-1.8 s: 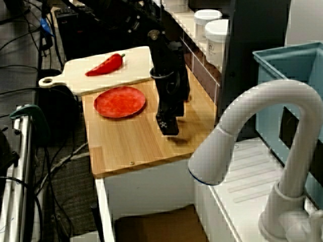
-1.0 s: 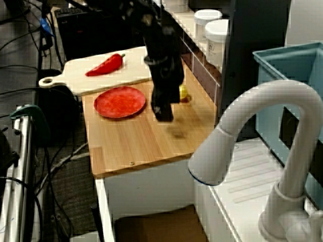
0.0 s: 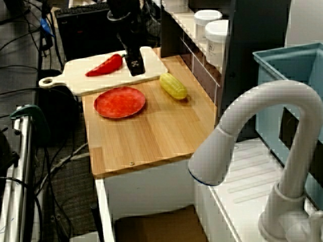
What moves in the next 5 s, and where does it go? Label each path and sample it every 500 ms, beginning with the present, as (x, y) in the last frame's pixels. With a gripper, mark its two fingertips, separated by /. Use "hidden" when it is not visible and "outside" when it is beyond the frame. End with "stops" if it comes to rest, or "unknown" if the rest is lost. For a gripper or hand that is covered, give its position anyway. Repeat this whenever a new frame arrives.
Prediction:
red chili pepper: (107, 66) (107, 66) (107, 66) (107, 65) (107, 65) (108, 65) (108, 65) (108, 65) (110, 65) (116, 64) (124, 69)
black robot gripper: (138, 74)/(141, 52) (124, 62)/(127, 46) (122, 66)/(121, 48) (122, 70)/(119, 50) (120, 69)/(118, 50) (120, 68)/(118, 51) (117, 69)/(112, 55) (116, 72)/(111, 58) (116, 73)/(113, 61) (120, 72)/(118, 61) (124, 78)/(125, 65)

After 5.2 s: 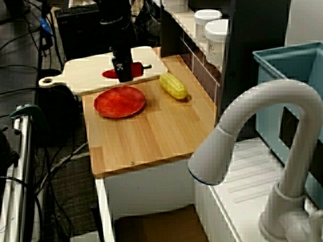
red chili pepper: (127, 71) (126, 81) (123, 86) (124, 95) stops
black robot gripper: (126, 81)/(127, 68) (125, 91)/(127, 77) (121, 96)/(124, 82) (118, 99)/(122, 84) (116, 97)/(120, 82) (125, 79)/(134, 66) (142, 83)/(157, 70) (143, 87)/(159, 72) (137, 88)/(153, 68) stops

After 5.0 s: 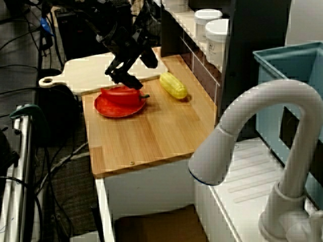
black robot gripper: (138, 88)/(153, 67) (158, 83)/(172, 64) (163, 85)/(176, 66) (165, 84)/(178, 66) (167, 83)/(179, 65) (168, 83)/(181, 65) (168, 83)/(181, 66) (166, 86)/(180, 70) (165, 91)/(179, 73) (163, 96)/(178, 78) (165, 96)/(177, 80)

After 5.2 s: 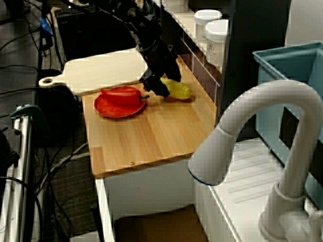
yellow corn cob: (173, 88) (171, 89) (170, 88) (167, 85) (163, 84) (158, 82) (152, 86) (148, 91) (146, 100) (147, 105) (144, 113)
black robot gripper: (166, 95)/(177, 81) (165, 96)/(175, 81) (163, 94)/(173, 80) (160, 92)/(170, 77) (155, 90)/(166, 76) (149, 89)/(161, 74) (143, 92)/(156, 78) (138, 98)/(152, 84) (137, 106)/(151, 93) (139, 113)/(152, 97) (138, 120)/(148, 105)

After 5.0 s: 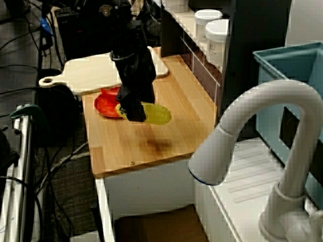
yellow corn cob: (144, 113) (144, 117) (142, 120) (140, 122) (138, 125) (137, 126) stops
black robot gripper: (138, 120)/(148, 105) (140, 126)/(148, 109) (140, 130)/(145, 111) (139, 131)/(143, 112) (137, 132)/(142, 112) (131, 116)/(135, 97) (123, 96)/(127, 78) (120, 90)/(124, 73) (125, 98)/(129, 81) (122, 103)/(126, 87) (121, 101)/(123, 86)

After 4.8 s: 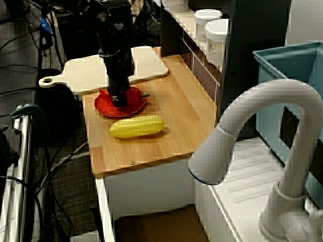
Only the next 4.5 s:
red chili pepper: (124, 96) (123, 83) (122, 70) (123, 64) (127, 63) (128, 65) (129, 66) (131, 66) (132, 67) (133, 70)
black robot gripper: (121, 106)/(124, 91) (120, 93)/(122, 79) (120, 80)/(121, 67) (123, 74)/(122, 61) (128, 72)/(126, 60) (130, 73)/(128, 62) (131, 74)/(130, 63) (134, 74)/(132, 62) (138, 77)/(134, 60) (136, 82)/(134, 66)

